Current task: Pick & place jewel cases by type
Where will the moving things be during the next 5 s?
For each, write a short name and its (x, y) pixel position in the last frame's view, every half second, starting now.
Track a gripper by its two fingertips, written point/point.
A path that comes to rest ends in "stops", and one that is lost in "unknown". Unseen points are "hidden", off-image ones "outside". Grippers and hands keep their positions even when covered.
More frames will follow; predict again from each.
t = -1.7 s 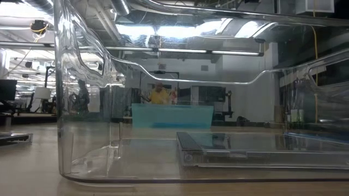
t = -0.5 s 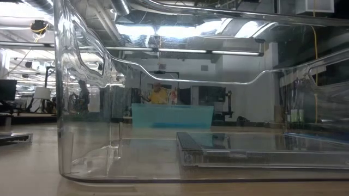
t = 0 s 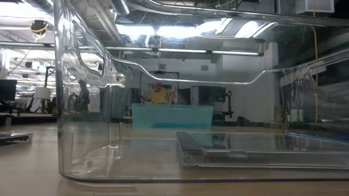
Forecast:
translucent blue disc case: hidden hidden hidden hidden hidden hidden (183, 39) (181, 52) (178, 74) (175, 96) (182, 94)
robot's right gripper: outside outside outside outside outside outside (197, 10)/(197, 12) (185, 64)/(185, 65) (187, 83)/(187, 84) (185, 80)/(185, 81) (191, 80)/(191, 81)

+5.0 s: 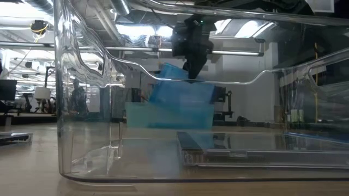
translucent blue disc case: (182, 94) (182, 100) (184, 104) (183, 111) (181, 122) stops
clear jewel case: (8, 138) (8, 138) (8, 138) (8, 138) (8, 138) (8, 138) (8, 138) (8, 138) (11, 139) (20, 139) (49, 136)
robot's left gripper: outside outside outside outside outside outside (31, 45)/(23, 39) outside outside outside (62, 144)/(62, 144)
robot's right gripper: (191, 80)/(191, 81) (188, 87)/(188, 87) (186, 94)/(186, 95) (186, 96)/(184, 96) (173, 77)/(173, 76) (170, 66)/(171, 68) (185, 45)/(186, 46) (220, 13)/(220, 14) (237, 14)/(237, 15) (237, 15)/(237, 16) (238, 21)/(238, 22)

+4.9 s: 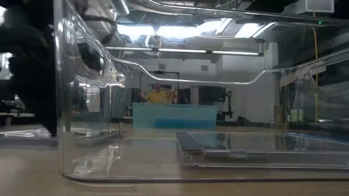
translucent blue disc case: (181, 122) (181, 122) (181, 122) (189, 122) stops
teal plastic bin: (175, 116) (175, 116) (175, 116) (183, 117) stops
clear jewel case: (39, 137) (89, 132) (125, 130) (168, 130) (176, 131) (177, 131) (177, 131) (177, 131) (177, 131) (178, 130) (180, 127)
clear plastic bin: (206, 98) (215, 98) stops
robot's left gripper: (51, 145)/(51, 145) (93, 138)/(93, 138) (122, 125)/(122, 125) (166, 128)/(166, 128) (178, 106)/(178, 106) (158, 59)/(159, 59) (141, 88)/(142, 87) (132, 103)/(138, 95) (140, 116)/(149, 105) (141, 132)/(151, 121) (148, 134)/(158, 122)
robot's right gripper: (237, 21)/(237, 21) (238, 21)/(238, 22) (244, 50)/(244, 51) (245, 56)/(244, 56) (245, 56)/(245, 56) (245, 80)/(245, 80) (233, 116)/(233, 116) (232, 131)/(232, 131) (216, 133)/(215, 134) stops

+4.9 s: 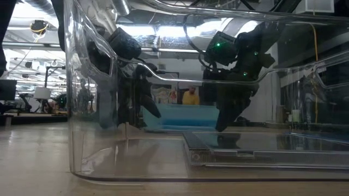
clear jewel case: (180, 130) (180, 119) (181, 108) (183, 103) (187, 102) (190, 101) (189, 104) (184, 107) (179, 94) (169, 57) (161, 27)
robot's left gripper: (148, 134)/(158, 122) (152, 124)/(162, 112) (165, 89)/(171, 74) (166, 92)/(172, 79) (172, 85)/(178, 72) (187, 94)/(194, 80) (180, 98)/(187, 86) (177, 100)/(180, 96) (171, 86)/(172, 85) (163, 59)/(163, 58) (153, 18)/(154, 17)
robot's right gripper: (215, 133)/(215, 133) (215, 133)/(215, 133) (214, 133)/(214, 134) (214, 133)/(214, 133) (214, 133)/(214, 133) (212, 132)/(212, 132) (213, 133)/(213, 133) (216, 134)/(215, 134) (224, 127)/(224, 127) (221, 69)/(221, 70) (238, 18)/(238, 19)

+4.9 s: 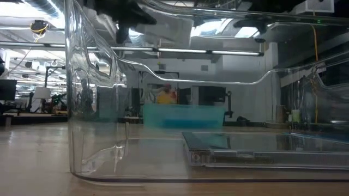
robot's left gripper: (156, 25)/(156, 24) outside outside outside outside outside outside outside outside outside outside
robot's right gripper: (233, 27)/(233, 27) outside outside outside outside outside outside outside outside outside outside

